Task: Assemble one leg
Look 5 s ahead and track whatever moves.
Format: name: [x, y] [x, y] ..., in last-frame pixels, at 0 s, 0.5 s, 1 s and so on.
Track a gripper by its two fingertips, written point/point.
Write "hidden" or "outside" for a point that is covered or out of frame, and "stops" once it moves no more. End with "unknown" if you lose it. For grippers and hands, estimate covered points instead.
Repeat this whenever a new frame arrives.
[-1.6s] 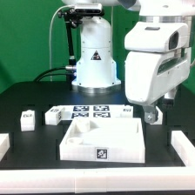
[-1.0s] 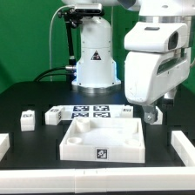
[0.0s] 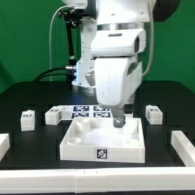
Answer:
white square tabletop: [104, 140] [104, 140] [104, 140] [104, 140] [104, 140] [104, 140] [104, 140] [102, 142] [101, 143] [107, 144] [117, 146]
gripper: [118, 125]/[125, 115] [113, 127]/[120, 116] [110, 123]/[113, 113] [109, 123]/[112, 113] [106, 124]/[109, 114] [105, 130]/[108, 119] [105, 133]/[108, 122] [106, 129]/[107, 125] [107, 128]/[107, 127] [107, 128]/[107, 127] [117, 133]/[117, 132]

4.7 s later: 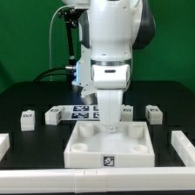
white square tabletop: [111, 145] [120, 147] [130, 148] [140, 150] stops
gripper: [109, 129]/[109, 128] [122, 134]/[122, 133] [134, 137]/[134, 136] [134, 137]/[134, 136] [135, 140]/[133, 133] [136, 143]/[132, 131] [135, 142]/[132, 130] [140, 116]/[140, 108] [137, 115]/[145, 108] [132, 113]/[156, 108] [140, 112]/[167, 109]

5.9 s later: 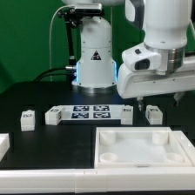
white table leg: [154, 115] [154, 115] [154, 115] [155, 115] [157, 115] [156, 109] [153, 95] [154, 96] [151, 93] [151, 91] [164, 96]
gripper: [145, 109]/[171, 106] [143, 108]/[167, 105] [141, 113]/[165, 110] [142, 114]/[165, 111] [151, 114]/[162, 112] [150, 110]/[161, 109] [147, 91]/[158, 90] [147, 95]/[159, 93] [142, 91]/[154, 90] [144, 89]/[157, 87] [149, 90]/[162, 88]

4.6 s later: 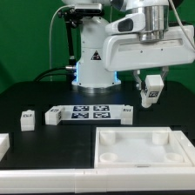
white table leg: [152, 90] [167, 98] [177, 102] [183, 104] [186, 113] [184, 120] [180, 125] [178, 130] [177, 134] [177, 136] [177, 138]
gripper: [144, 89]/[157, 87] [156, 92]/[169, 90] [173, 102]/[187, 100] [174, 103]/[188, 100] [179, 108]/[193, 105] [171, 118]/[187, 116] [168, 124]/[184, 122] [167, 127]/[182, 125] [166, 134]/[180, 132] [166, 135]/[181, 133] [157, 137]/[189, 132]

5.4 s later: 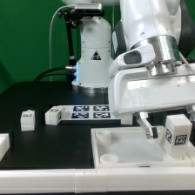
white square tabletop: [138, 150] [138, 150] [138, 150] [138, 150] [138, 150] [138, 150] [139, 150] [142, 149] stops
gripper: [157, 137]/[190, 132] [165, 122]/outside [164, 125]/outside [169, 122]/outside [164, 125]/outside [163, 131]/outside [170, 131]/[190, 127] [169, 131]/[186, 128] [166, 129]/[185, 130] [171, 126]/[184, 132] [171, 123]/[190, 136]

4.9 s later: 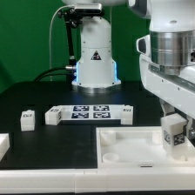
gripper: [173, 124]/[187, 134] [165, 125]/outside [152, 131]/[192, 132] [157, 133]/[193, 126] [163, 132]/[187, 127] [167, 131]/[185, 129] [168, 128]/[185, 132] [171, 127]/[182, 134] [165, 124]/[190, 138] [160, 127]/outside [158, 131]/outside

